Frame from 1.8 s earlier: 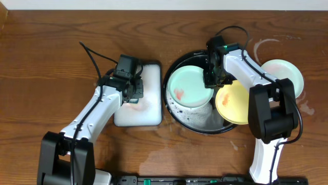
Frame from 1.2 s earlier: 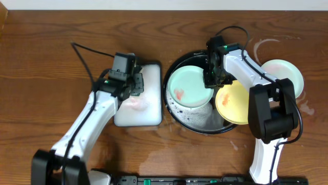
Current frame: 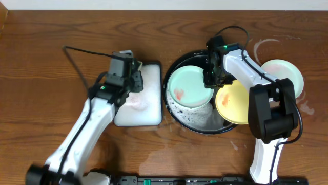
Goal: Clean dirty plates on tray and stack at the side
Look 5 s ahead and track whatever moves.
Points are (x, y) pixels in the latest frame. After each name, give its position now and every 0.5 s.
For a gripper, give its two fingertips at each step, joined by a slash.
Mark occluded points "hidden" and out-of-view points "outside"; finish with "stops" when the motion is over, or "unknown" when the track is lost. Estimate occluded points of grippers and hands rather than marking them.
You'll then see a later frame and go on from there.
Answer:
green and yellow sponge: (134, 76) (135, 77) (136, 78) (136, 79) (136, 80) (138, 76) (143, 65) (135, 73) (134, 85) (136, 79) (146, 82)
robot's left gripper: (131, 76)/(135, 75) (133, 86)/(137, 86) (131, 80)/(135, 79) (135, 81)/(139, 80) (135, 81)/(139, 81) (137, 82)/(141, 82) (147, 73)/(152, 72) (127, 84)/(131, 84) (129, 79)/(133, 78) (129, 71)/(133, 70) (145, 79)/(149, 79)
robot's right gripper: (213, 88)/(213, 88) (213, 88)/(213, 88) (213, 87)/(213, 87) (204, 88)/(226, 87) (204, 88)/(226, 86) (204, 88)/(226, 86) (204, 88)/(226, 86) (204, 88)/(226, 86) (204, 88)/(226, 86) (202, 84)/(224, 82) (202, 83)/(220, 82)

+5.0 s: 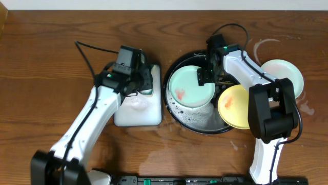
green and yellow sponge: (146, 82) (161, 84) (170, 79) (185, 85) (187, 84) (192, 86) (190, 85) (191, 83) (192, 84) (192, 84) (195, 85)
robot's left gripper: (145, 79)/(149, 79) (161, 83)/(165, 83) (169, 78)/(173, 77) (190, 81)/(193, 80) (186, 81)/(192, 80) (185, 82)/(197, 81) (177, 84)/(186, 86) (177, 73)/(188, 76) (184, 82)/(194, 86) (186, 77)/(196, 81) (191, 82)/(197, 85)
robot's right gripper: (202, 83)/(220, 82) (210, 83)/(210, 83) stops

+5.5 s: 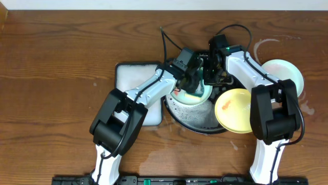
green and yellow sponge: (195, 85) (193, 86) (192, 85) (193, 85) (195, 86) (195, 87) (196, 88) (191, 87) (177, 82) (179, 75) (185, 84)
robot's left gripper: (190, 82)/(197, 85) (192, 84)/(192, 85) (177, 79)/(193, 83) (183, 79)/(198, 82) (192, 83)/(194, 83) (181, 82)/(198, 85) (194, 86)/(199, 87) (188, 86)/(190, 86) (171, 78)/(173, 78) (177, 73)/(178, 73) (180, 85)/(182, 84)

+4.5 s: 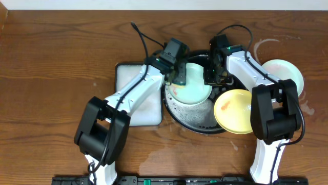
pale green plate with red smear: (190, 84) (190, 84) (189, 84) (189, 83) (189, 83) (189, 83) (189, 83) (189, 83) (191, 82) (200, 74) (207, 62)
green and yellow sponge: (179, 75) (185, 84) (182, 82) (176, 77) (177, 78) (178, 80) (181, 77) (178, 81) (155, 66) (138, 76) (132, 84)
robot's left gripper: (177, 73)/(178, 73) (180, 85)/(182, 84) (166, 81)/(168, 81) (170, 74)/(172, 74) (173, 85)/(174, 85) (163, 77)/(165, 77) (180, 74)/(181, 74) (166, 80)/(168, 80) (139, 65)/(140, 65) (126, 72)/(128, 72) (127, 82)/(129, 82)
robot's right gripper: (211, 84)/(211, 84) (211, 84)/(211, 84) (211, 84)/(211, 84) (211, 84)/(211, 84) (211, 84)/(211, 84) (211, 84)/(211, 84) (211, 84)/(211, 84) (211, 84)/(211, 84) (213, 85)/(213, 85) (227, 65)/(227, 65) (222, 52)/(222, 52)

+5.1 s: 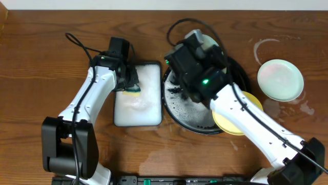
pale green plate with red smear: (208, 59) (206, 61) (209, 61) (209, 61) (209, 60) (210, 60) (213, 62) (215, 54) (214, 60) (232, 68) (264, 70)
green and yellow sponge: (132, 85) (135, 91) (141, 89) stops
robot's left gripper: (128, 83)/(129, 82) (131, 90)/(133, 89) (124, 92)/(140, 87) (124, 93)/(139, 89) (121, 87)/(138, 82) stops
robot's right gripper: (219, 49)/(219, 49) (213, 48)/(213, 48) (217, 48)/(217, 48) (217, 46)/(217, 46) (216, 47)/(216, 47) (217, 49)/(217, 49) (224, 55)/(224, 55) (229, 41)/(229, 41) (219, 47)/(219, 47) (237, 60)/(237, 60) (285, 68)/(285, 68)

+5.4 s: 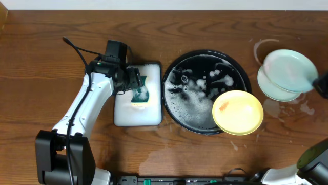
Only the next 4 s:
pale green plate with red smear: (290, 71) (291, 81) (281, 80) stops
yellow plate: (238, 113) (238, 113) (238, 113) (238, 113) (237, 113) (232, 109) (227, 102) (218, 97) (209, 92)
robot's right gripper: (318, 85)/(318, 85) (311, 101)/(311, 101) (290, 91)/(294, 95) (266, 90)/(289, 105) (253, 111)/(268, 125) (240, 115)/(251, 123) (247, 113)/(247, 113) (236, 98)/(236, 98) (228, 96)/(228, 96)

